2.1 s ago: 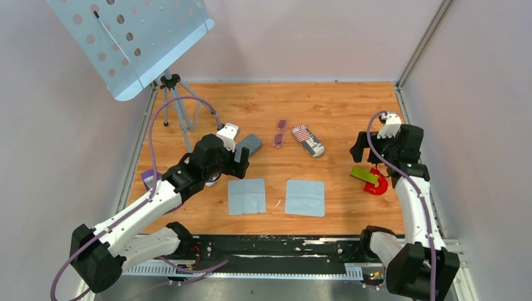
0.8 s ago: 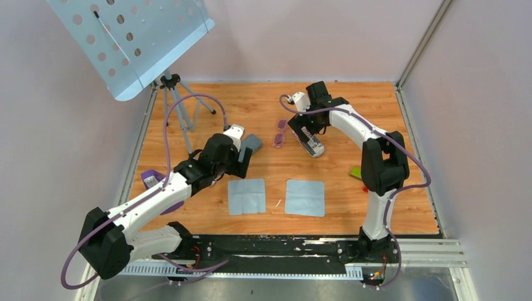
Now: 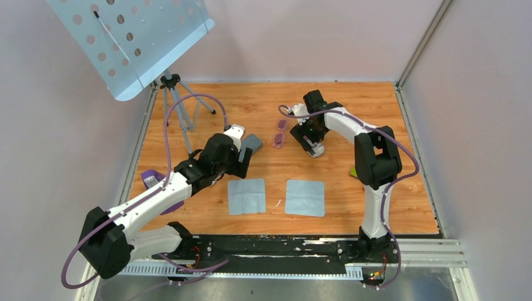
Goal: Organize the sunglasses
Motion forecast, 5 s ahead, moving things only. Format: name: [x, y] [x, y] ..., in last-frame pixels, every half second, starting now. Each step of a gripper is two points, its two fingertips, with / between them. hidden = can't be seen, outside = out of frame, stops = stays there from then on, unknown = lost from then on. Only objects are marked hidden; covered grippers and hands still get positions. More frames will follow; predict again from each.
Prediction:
flag-print glasses case: [308, 141] [308, 141] [305, 141] [299, 144] [299, 143] [299, 144] [298, 145] [299, 146] [299, 149] [302, 149] [307, 144]
robot's left gripper: [227, 156]/[248, 164] [227, 157]/[248, 165] [252, 140]/[271, 148] [279, 135]/[286, 136] [286, 140]/[290, 141] [295, 145]/[296, 145] [297, 145]/[298, 146] [299, 145]/[300, 146] [297, 151]/[298, 153] [297, 161]/[297, 163] [292, 156]/[297, 159]
robot's right gripper: [305, 150]/[317, 138] [306, 148]/[316, 140] [306, 145]/[313, 138] [301, 148]/[301, 145] [302, 149]/[302, 147] [302, 150]/[302, 148] [302, 150]/[302, 148] [302, 151]/[302, 149] [305, 149]/[304, 149] [309, 142]/[309, 144] [313, 143]/[315, 145]

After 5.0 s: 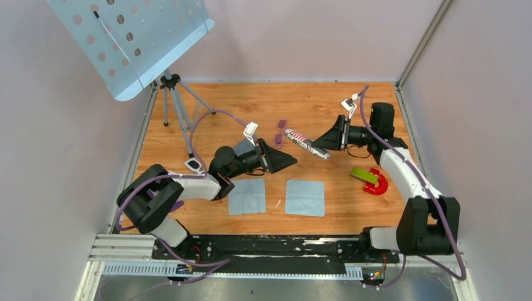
flag-print glasses case: [308, 144] [308, 146] [308, 146] [308, 146] [308, 148] [309, 166] [313, 206] [315, 245] [315, 245] [314, 245] [311, 239]
robot's left gripper: [292, 157]/[297, 159] [299, 148]/[301, 150] [303, 146]/[305, 145] [305, 145]/[306, 144] [307, 146]/[308, 145] [304, 161]/[305, 163] [303, 169]/[303, 169] [285, 168]/[290, 171] [264, 175]/[279, 179] [248, 171]/[266, 173] [245, 167]/[263, 169]
robot's right gripper: [312, 143]/[315, 145] [313, 147]/[315, 148] [313, 146]/[315, 147] [313, 146]/[315, 147] [313, 148]/[315, 149] [313, 153]/[315, 147] [310, 180]/[312, 174] [316, 185]/[319, 172] [326, 233]/[314, 212] [326, 250]/[315, 229] [321, 243]/[313, 230]

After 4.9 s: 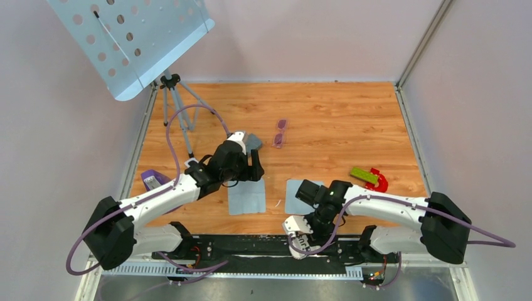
flag-print glasses case: [313, 244] [300, 207] [293, 192] hidden hidden hidden [286, 183] [302, 186] [302, 187] [302, 188] [304, 174]
robot's left gripper: [245, 169]/[263, 170] [242, 147]/[258, 160] [283, 176]/[285, 201] [289, 183]/[287, 203] [289, 192]/[288, 205] [277, 191]/[279, 202] [284, 180]/[289, 184] [303, 182]/[306, 181] [303, 183]/[306, 183] [304, 183]/[306, 183] [292, 158]/[300, 167]
robot's right gripper: [322, 245]/[315, 232] [306, 198]/[304, 193] [296, 195]/[295, 196] [295, 200]/[293, 201] [296, 201]/[294, 201] [305, 160]/[304, 159] [324, 173]/[327, 151] [318, 196]/[309, 173] [316, 188]/[307, 169] [316, 188]/[309, 172] [318, 194]/[314, 176]

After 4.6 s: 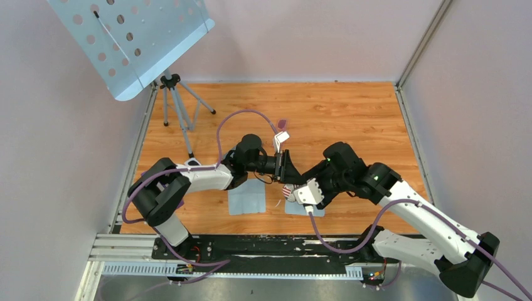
flag-print glasses case: [302, 188] [305, 169] [306, 154] [305, 152] [304, 150] [304, 151] [306, 156] [312, 155] [316, 155] stops
robot's left gripper: [303, 183]/[306, 183] [283, 149]/[293, 160] [283, 154]/[295, 159] [293, 150]/[300, 153] [301, 148]/[305, 150] [303, 149]/[305, 151] [302, 156]/[304, 158] [303, 162]/[304, 164] [303, 162]/[303, 163] [308, 157]/[316, 160] [309, 157]/[316, 158]
robot's right gripper: [316, 189]/[309, 172] [316, 186]/[317, 170] [307, 161]/[310, 158] [306, 160]/[309, 157] [306, 159]/[308, 157] [305, 160]/[305, 159] [312, 160]/[311, 160] [316, 159]/[315, 160] [320, 158]/[325, 159] stops

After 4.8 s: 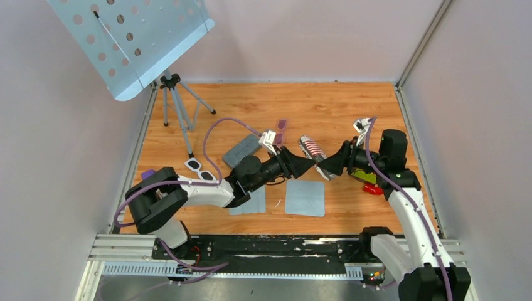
flag-print glasses case: [318, 158] [317, 158] [316, 157] [309, 169] [300, 183] [301, 188] stops
robot's left gripper: [307, 159]/[315, 160] [309, 156]/[317, 156] [304, 158]/[313, 156] [290, 175]/[300, 174] [291, 174]/[304, 173] [284, 174]/[302, 178] [287, 184]/[303, 192] [294, 186]/[309, 194] [290, 188]/[304, 195] [252, 179]/[271, 181] [245, 182]/[265, 183]
robot's right gripper: [319, 163]/[326, 159] [321, 160]/[329, 157] [320, 153]/[326, 155] [324, 154]/[325, 154] [320, 172]/[328, 174] [309, 185]/[322, 190] [303, 179]/[315, 184] [293, 174]/[307, 177] [290, 172]/[304, 171] [294, 180]/[311, 172] [290, 186]/[308, 174]

